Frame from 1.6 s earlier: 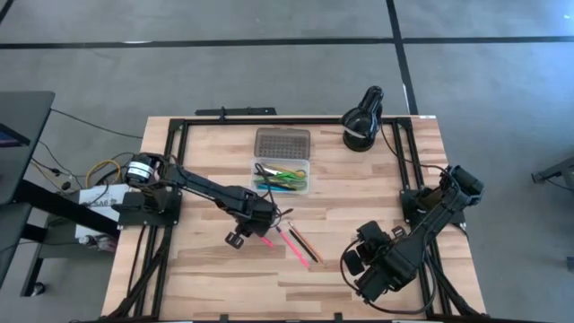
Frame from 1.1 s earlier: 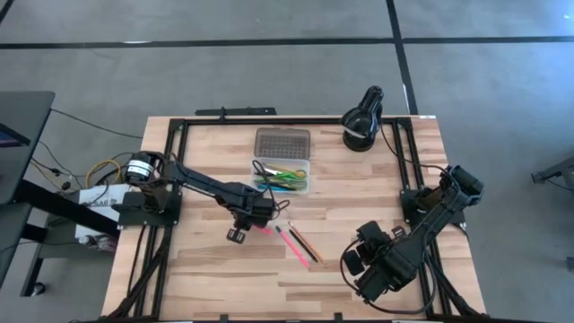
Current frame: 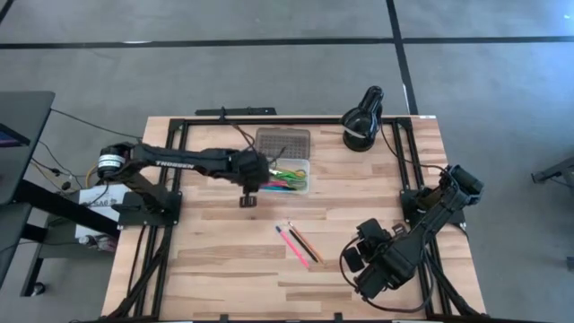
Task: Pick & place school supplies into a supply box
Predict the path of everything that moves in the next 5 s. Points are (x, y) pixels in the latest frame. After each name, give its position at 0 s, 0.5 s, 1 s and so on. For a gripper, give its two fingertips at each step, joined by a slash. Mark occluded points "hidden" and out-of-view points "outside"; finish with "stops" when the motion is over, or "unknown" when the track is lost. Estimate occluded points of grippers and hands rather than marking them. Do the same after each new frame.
pink highlighter: (267, 184) (273, 180) (279, 175) (271, 179) stops
robot's left gripper: (260, 184)/(260, 187) (272, 177)/(272, 179) (271, 175)/(271, 178) (271, 175)/(272, 184) (263, 166)/(263, 176) (242, 160)/(243, 171) stops
robot's right gripper: (365, 241)/(372, 237) (362, 236)/(368, 233) (360, 236)/(367, 232) (353, 235)/(360, 232) (314, 236)/(320, 232) (309, 243)/(314, 239) (302, 243)/(307, 239) (302, 245)/(307, 241) (301, 246)/(305, 242) (305, 243)/(309, 239) (304, 242)/(308, 238)

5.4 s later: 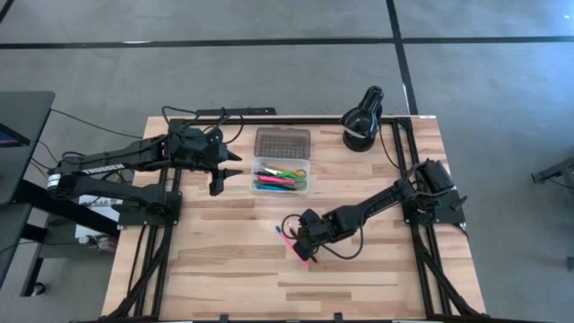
black pen: (303, 246) (303, 246) (303, 246) (303, 246) (303, 246) (303, 246) (304, 246) (306, 244) (307, 242) (312, 239) (313, 237)
orange pencil: (304, 244) (304, 244) (304, 244) (304, 244) (304, 244) (304, 244) (305, 243) hidden hidden (331, 223) (339, 216)
robot's right gripper: (304, 241)/(308, 237) (303, 242)/(307, 238) (302, 243)/(307, 239) (306, 241)/(311, 237) (303, 238)/(309, 234) (300, 240)/(305, 236) (288, 250)/(293, 245) (295, 245)/(300, 240) (295, 246)/(300, 242) (298, 246)/(303, 241) (311, 236)/(315, 231)

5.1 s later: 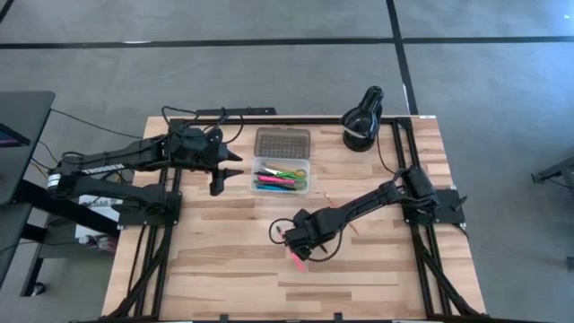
black pen: (313, 237) (317, 236) (316, 234) (313, 232) (311, 230) (301, 197) (293, 173) (288, 169) stops
orange pencil: (342, 214) (353, 207) (360, 201) (367, 196) (374, 190) (381, 186) (385, 183) stops
robot's left gripper: (243, 161)/(244, 171) (242, 161)/(243, 171) (243, 161)/(244, 171) (243, 161)/(244, 171) (243, 160)/(244, 171) (243, 159)/(244, 170) (243, 159)/(244, 170) (243, 160)/(244, 170) (254, 186)/(252, 196) (276, 215)/(272, 225) (285, 230)/(279, 239)
robot's right gripper: (310, 236)/(314, 231) (315, 237)/(320, 232) (318, 237)/(320, 234) (318, 237)/(318, 236) (310, 235)/(310, 235) (298, 202)/(298, 201) (288, 170)/(288, 169) (284, 170)/(286, 166) (293, 176)/(296, 170) (338, 198)/(343, 192) (358, 225)/(365, 221)

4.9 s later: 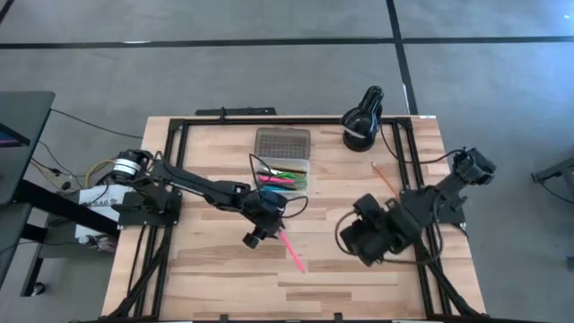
pink pencil with blue tip: (291, 249) (291, 249) (291, 247) (292, 244) (285, 236) (288, 216) (283, 176) (282, 168) stops
robot's left gripper: (284, 229)/(278, 237) (288, 234)/(282, 242) (283, 236)/(279, 241) (273, 237)/(273, 238) (270, 230)/(270, 230) (275, 215)/(275, 215) (271, 176)/(271, 176) (270, 168)/(270, 172) (271, 169)/(272, 177) stops
robot's right gripper: (356, 222)/(362, 218) (363, 232)/(370, 228) (363, 231)/(370, 228) (364, 230)/(371, 227) (366, 228)/(372, 225) (365, 228)/(372, 224) (363, 224)/(369, 220) (361, 218)/(368, 215) (374, 213)/(382, 211) (380, 194)/(386, 191) (385, 185)/(390, 181)

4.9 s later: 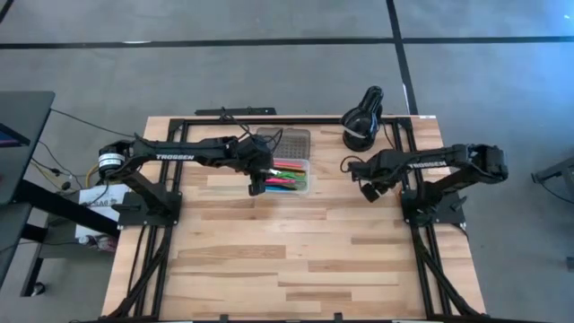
orange pencil: (387, 182) (387, 182) (387, 182) (386, 182) (377, 192) (373, 195) (367, 202) hidden hidden hidden (341, 229)
robot's right gripper: (384, 186)/(390, 182) (384, 185)/(390, 181) (382, 183)/(388, 180) (381, 190)/(387, 187) (372, 201)/(377, 198) (372, 201)/(372, 201) (368, 207)/(368, 206) (357, 223)/(358, 223) (353, 231)/(355, 229) (351, 232)/(351, 232) (346, 232)/(346, 232)

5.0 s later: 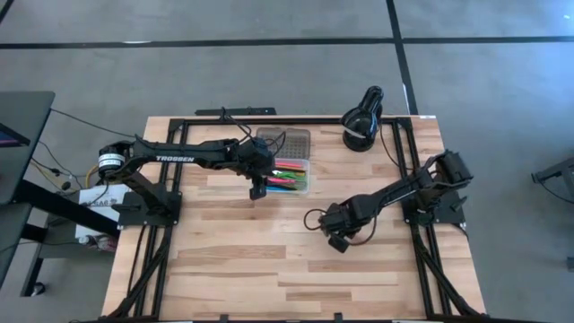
pink highlighter: (271, 179) (271, 179) (271, 179) (271, 179) (272, 179) (274, 181) (276, 186) (277, 192) (276, 197) hidden (276, 197)
black pen: (287, 170) (287, 170) (287, 170) (287, 170) (287, 170) (288, 170) hidden hidden hidden hidden (292, 188)
orange pencil: (342, 229) (337, 230) (329, 222) (304, 194) (289, 181) (288, 183) (291, 188) (292, 193) (290, 199) stops
pink pencil with blue tip: (282, 165) (282, 165) (282, 165) (282, 165) (282, 165) (283, 165) hidden hidden hidden (290, 181) hidden
clear plastic supply box: (281, 161) (281, 161) (281, 161) (281, 161) (281, 161) (283, 162) (286, 165) (289, 170) (290, 176) stops
robot's left gripper: (273, 175)/(273, 183) (273, 175)/(273, 183) (266, 176)/(266, 184) (250, 166)/(252, 174) (235, 162)/(238, 171) (229, 162)/(232, 170) stops
robot's right gripper: (346, 232)/(346, 232) (338, 234)/(338, 234) (330, 229)/(330, 229) (305, 191)/(305, 191) (284, 175)/(284, 175) (288, 184)/(288, 183) (290, 193)/(291, 191) (293, 202)/(294, 199) (288, 216)/(289, 213) (283, 207)/(284, 204) (279, 202)/(280, 199)

